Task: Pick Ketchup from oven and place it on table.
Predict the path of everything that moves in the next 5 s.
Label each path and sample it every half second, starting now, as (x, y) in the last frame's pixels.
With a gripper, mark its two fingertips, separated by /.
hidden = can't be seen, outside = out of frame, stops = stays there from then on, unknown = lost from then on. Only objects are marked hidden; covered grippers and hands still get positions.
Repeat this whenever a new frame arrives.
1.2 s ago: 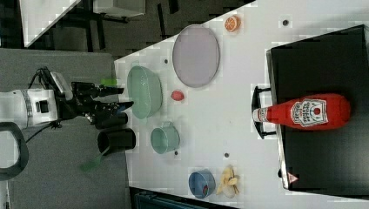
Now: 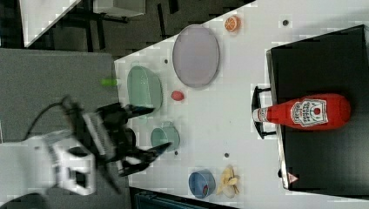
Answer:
red ketchup bottle: (307, 113) (307, 113) (307, 113) (306, 111) (306, 109) (306, 108) (256, 100) (219, 103) (196, 114) (173, 124) (190, 126)
black robot gripper: (155, 109)/(172, 144) (232, 106)/(242, 147) (299, 102)/(304, 147) (313, 97)/(316, 140) (316, 94)/(316, 133) (318, 90)/(317, 126) (267, 81)/(271, 116) (228, 84)/(235, 115) (201, 96)/(210, 120) (175, 108)/(184, 124) (188, 111)/(197, 127)

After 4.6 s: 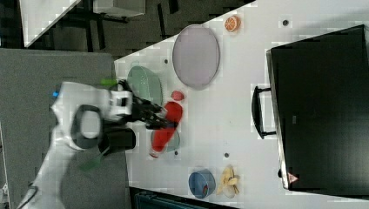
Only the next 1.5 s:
red ketchup bottle: (166, 127) (199, 126) (226, 125) (232, 127)
black robot gripper: (168, 111)/(177, 125) (196, 111)/(205, 128) (208, 108)/(218, 126) (172, 94)/(184, 114)

